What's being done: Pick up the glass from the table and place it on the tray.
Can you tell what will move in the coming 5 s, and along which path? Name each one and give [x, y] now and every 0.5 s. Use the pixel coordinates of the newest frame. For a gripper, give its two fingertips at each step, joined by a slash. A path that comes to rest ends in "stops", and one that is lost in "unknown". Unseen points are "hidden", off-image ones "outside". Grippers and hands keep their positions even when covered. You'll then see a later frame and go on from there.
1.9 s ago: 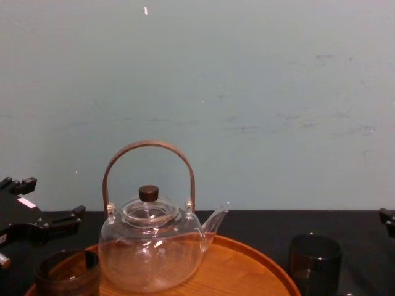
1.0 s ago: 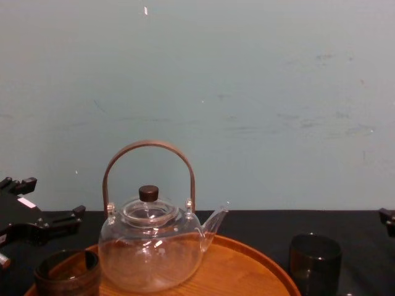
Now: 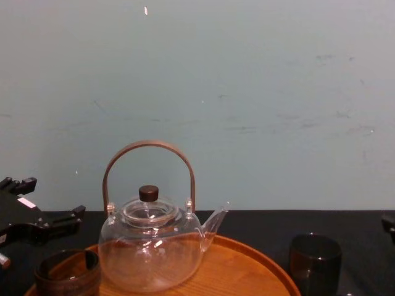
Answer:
right gripper: [384, 221]/[394, 201] outside outside outside outside outside outside [344, 295]/[372, 295] [338, 295]/[366, 295] [332, 295]/[360, 295] [331, 295]/[358, 295]

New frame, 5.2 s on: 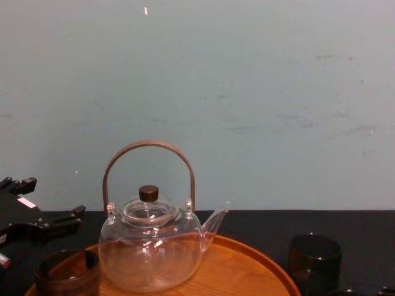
brown tinted glass: [352, 295] [360, 292] [361, 283] [333, 252] [288, 252] [266, 266] [243, 280] [227, 293] [220, 295] [217, 295] [215, 295]
right gripper: [331, 295]/[358, 295] [340, 295]/[367, 277] [341, 290]/[368, 256] [310, 262]/[337, 223] [267, 263]/[293, 222] [248, 277]/[271, 236] [230, 291]/[248, 251] [215, 295]/[232, 265] [209, 295]/[225, 282] [207, 295]/[223, 292] [207, 295]/[224, 293]

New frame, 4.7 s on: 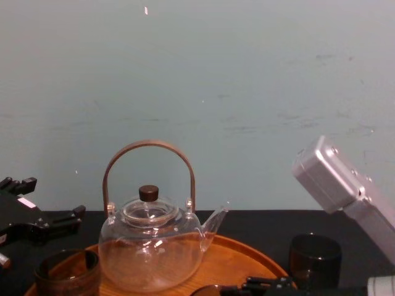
right gripper: [207, 295]/[223, 294] [206, 295]/[224, 292] [221, 295]/[242, 287] [259, 295]/[283, 279] [297, 295]/[325, 270] [361, 283]/[391, 247] [364, 271]/[394, 245] [345, 270]/[378, 245] [325, 268]/[360, 243] [308, 267]/[343, 241] [299, 265]/[333, 240]

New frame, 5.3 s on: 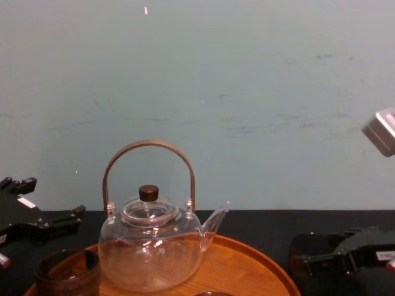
dark smoked glass: [315, 266] [315, 266] [315, 266] [317, 257] [323, 234] [284, 227] [259, 242] [250, 257] [247, 265] [247, 269] [247, 269]
right gripper: [296, 265]/[329, 240] [293, 266]/[326, 243] [293, 266]/[325, 243] [296, 257]/[328, 234] [304, 235]/[335, 212] [265, 229]/[296, 202] [239, 244]/[270, 216] [230, 261]/[260, 231] [226, 270]/[257, 240] stops

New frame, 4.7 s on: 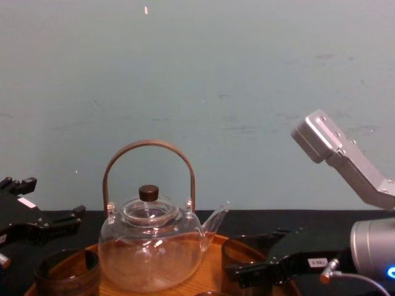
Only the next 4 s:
right gripper: [226, 272]/[257, 242] [226, 273]/[259, 242] [239, 273]/[270, 242] [288, 270]/[315, 236] [320, 239]/[356, 213] [347, 214]/[391, 194] [350, 215]/[394, 196] stops

